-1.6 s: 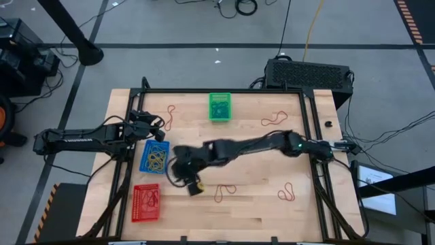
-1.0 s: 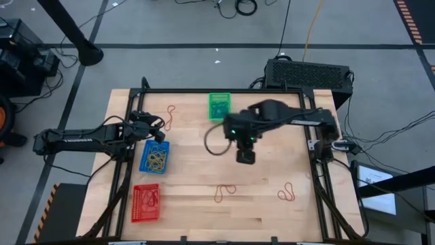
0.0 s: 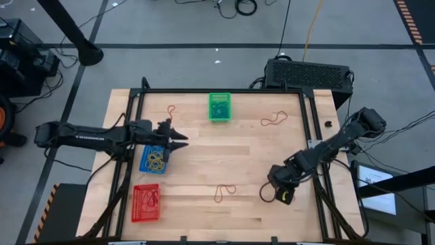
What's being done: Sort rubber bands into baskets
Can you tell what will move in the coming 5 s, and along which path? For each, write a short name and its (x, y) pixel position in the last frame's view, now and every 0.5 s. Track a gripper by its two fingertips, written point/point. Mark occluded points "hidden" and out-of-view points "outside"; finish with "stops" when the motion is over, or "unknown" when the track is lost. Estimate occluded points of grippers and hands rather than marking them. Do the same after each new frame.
red rubber band: (286, 193) hidden hidden hidden hidden hidden hidden (246, 190) (220, 185) (193, 178) (183, 169)
robot's left gripper: (188, 139)/(188, 144) (192, 147)/(191, 153) (192, 146)/(191, 152) (192, 146)/(191, 152) (192, 147)/(191, 153) (192, 145)/(191, 151) (186, 139)/(187, 145) (177, 129)/(179, 134) (171, 121)/(174, 126) (183, 157)/(180, 164) (181, 163)/(178, 169)
robot's right gripper: (286, 192)/(287, 189) (289, 202)/(289, 198) (288, 203)/(288, 199) (289, 202)/(289, 198) (287, 201)/(287, 197) (289, 203)/(289, 199) (290, 201)/(290, 201) (261, 193)/(261, 193) (219, 183)/(219, 183) (189, 174)/(189, 174) (185, 164)/(185, 164)

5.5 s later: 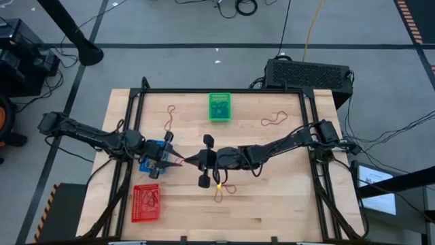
red rubber band: (181, 162) (182, 161) (181, 163) (180, 166) (169, 175) (152, 192) (146, 197) hidden hidden hidden hidden
robot's left gripper: (185, 159)/(182, 166) (184, 158)/(182, 165) (184, 158)/(183, 161) (183, 159)/(183, 159) (171, 174)/(171, 174) (152, 189)/(152, 189) (135, 209)/(135, 209) (130, 212)/(130, 212) (143, 204)/(144, 205) (143, 201)/(144, 205) (142, 197)/(145, 201)
robot's right gripper: (185, 160)/(185, 160) (186, 158)/(186, 158) (186, 158)/(186, 158) (187, 161)/(188, 157) (207, 173)/(207, 166) (215, 179)/(214, 171) stops

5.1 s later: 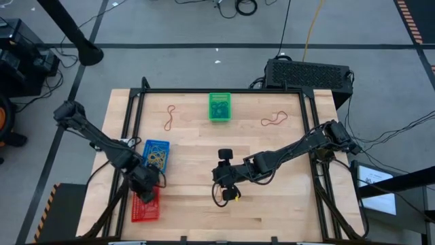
red rubber band: (169, 118) (169, 118) (169, 118) (169, 118) (169, 118) (169, 118) (177, 117) (177, 118) (175, 120) (161, 128) (145, 140)
robot's left gripper: (142, 196)/(145, 200) (138, 197)/(141, 201) (143, 198)/(145, 203) (158, 163)/(160, 168) (169, 131)/(172, 135) (168, 115)/(172, 117) (170, 115)/(174, 117) (173, 117)/(176, 119) (173, 118)/(173, 118) (156, 125)/(156, 125) (138, 140)/(138, 140)
robot's right gripper: (213, 178)/(212, 171) (213, 178)/(212, 171) (213, 178)/(212, 171) (214, 178)/(213, 171) (235, 188)/(235, 181) (236, 189)/(234, 183) (235, 189)/(233, 182) stops

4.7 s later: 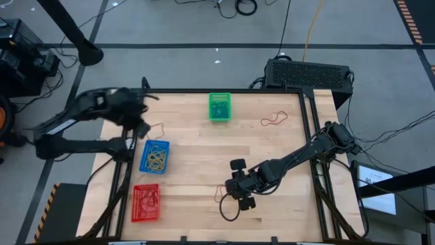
red rubber band: (155, 131) (139, 146) (147, 170) (148, 194) (149, 199) hidden hidden hidden (148, 201) stops
robot's left gripper: (149, 129)/(149, 129) (137, 144)/(137, 144) (145, 169)/(145, 169) (141, 191)/(141, 191) (139, 198)/(139, 198) (140, 196)/(141, 200) (148, 194)/(149, 199) (199, 176)/(198, 182) (224, 180)/(224, 185) stops
robot's right gripper: (233, 190)/(231, 183) (232, 190)/(231, 183) (232, 191)/(231, 184) (233, 193)/(232, 186) (232, 193)/(231, 186) (232, 193)/(231, 186) (233, 193)/(232, 186) (245, 176)/(245, 170) stops

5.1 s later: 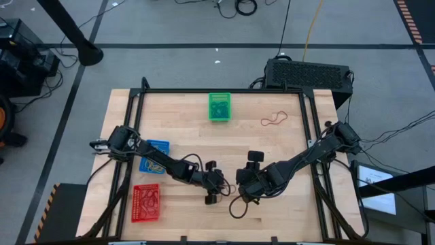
red rubber band: (224, 193) (224, 193) (223, 192) (199, 195) (160, 199) (149, 202) stops
robot's left gripper: (224, 183)/(224, 188) (222, 183)/(222, 187) (220, 187)/(220, 188) (210, 193)/(210, 193) (164, 192)/(164, 192) (146, 194)/(146, 194) (141, 196)/(141, 197) (141, 194)/(141, 198) (157, 181)/(157, 185) (184, 159)/(184, 163) (197, 155)/(196, 159)
robot's right gripper: (244, 175)/(245, 168) (244, 175)/(245, 168) (244, 175)/(245, 168) (244, 175)/(245, 168) (244, 175)/(244, 169) (243, 176)/(244, 169) (243, 175)/(243, 169) (243, 176)/(243, 169) (243, 174)/(243, 167) (263, 138)/(265, 132) (270, 122)/(272, 118)

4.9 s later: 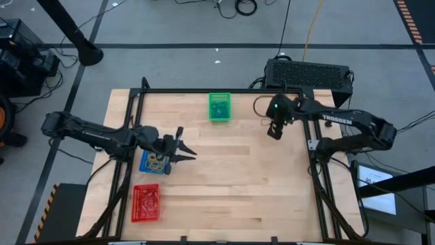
red rubber band: (275, 119) (275, 119) (275, 119) (275, 119) (275, 120) (270, 121) (251, 127) (240, 139) (230, 152) (228, 156) (228, 157)
robot's left gripper: (197, 155)/(195, 159) (200, 157)/(199, 161) (200, 157)/(199, 161) (199, 160)/(198, 164) (199, 160)/(198, 164) (200, 160)/(198, 164) (208, 164)/(207, 168) (222, 164)/(220, 173) (231, 154)/(231, 167) (231, 148)/(232, 160) (231, 151)/(232, 160)
robot's right gripper: (270, 127)/(272, 122) (269, 122)/(271, 118) (270, 124)/(272, 120) (271, 126)/(273, 122) (273, 126)/(273, 125) (270, 125)/(270, 125) (254, 127)/(254, 127) (237, 144)/(237, 144) (232, 153)/(232, 153) stops

